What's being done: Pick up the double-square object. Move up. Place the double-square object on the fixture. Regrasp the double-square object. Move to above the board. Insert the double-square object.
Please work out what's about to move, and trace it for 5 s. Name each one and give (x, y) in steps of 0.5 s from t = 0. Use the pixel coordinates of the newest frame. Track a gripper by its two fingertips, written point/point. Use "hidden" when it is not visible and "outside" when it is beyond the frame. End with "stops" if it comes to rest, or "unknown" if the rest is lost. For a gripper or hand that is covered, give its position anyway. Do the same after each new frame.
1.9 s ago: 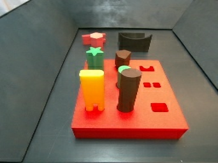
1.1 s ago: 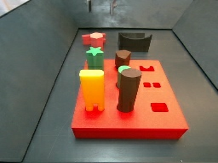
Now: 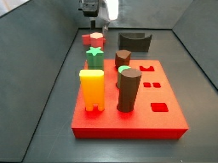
red double-square peg: (94, 39) (94, 39) (94, 40) (94, 39) (94, 38) (94, 30) (94, 19) (95, 11) (97, 7) (102, 7) (112, 12)
gripper: (105, 36)/(94, 31) (103, 44)/(94, 38) (102, 45)/(97, 41) (101, 43)/(98, 40) (101, 42)/(98, 39) (101, 36)/(98, 33) (102, 25)/(98, 22) (101, 12)/(98, 10) (102, 4)/(98, 1) (113, 12)/(105, 11) (121, 17)/(111, 16)

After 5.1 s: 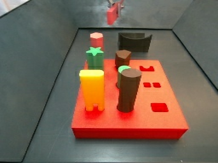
red double-square peg: (114, 13) (127, 7) (136, 1) (137, 2) (136, 12) (135, 28) (135, 34) stops
gripper: (122, 17)/(112, 17) (132, 10)/(121, 11) (140, 2)/(129, 3) (142, 3)/(132, 3) (139, 21)/(130, 21) (138, 38)/(130, 38) (142, 40)/(126, 40) (146, 30)/(127, 30) (149, 16)/(128, 15) (154, 2)/(130, 1) (156, 1)/outside

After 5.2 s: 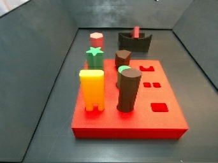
red double-square peg: (135, 34) (135, 34) (135, 34) (135, 34) (135, 34) (135, 34) (135, 34) (135, 34) (135, 34) (136, 30) (138, 19)
gripper: (155, 2)/outside (155, 1)/outside outside outside outside (149, 1)/outside (145, 17)/(124, 16) (144, 30)/(124, 30) (144, 36)/(124, 37) (139, 35)/(130, 35) (143, 20)/(133, 21)

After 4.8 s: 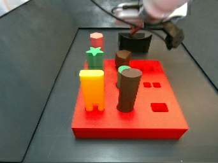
red double-square peg: (137, 24) (140, 10) (139, 1) hidden hidden hidden hidden hidden (119, 7) (124, 13) (130, 17)
gripper: (141, 27)/(132, 27) (145, 11)/(135, 12) outside outside outside outside outside outside outside outside (145, 1)/(121, 0)

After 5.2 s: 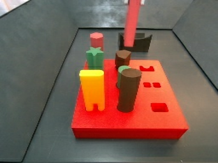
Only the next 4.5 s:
red double-square peg: (133, 19) (139, 28) (146, 38) (153, 46) (153, 52) (151, 57) (152, 63) (156, 65) (158, 67) (157, 70)
gripper: (147, 7)/(124, 6) (151, 28)/(130, 28) (154, 42)/(135, 42) (164, 43)/(145, 41) (164, 50)/(147, 47) (157, 59)/(144, 53) (159, 61)/(148, 55) (162, 64)/(154, 59) (158, 67)/(154, 62) (159, 73)/(156, 66)

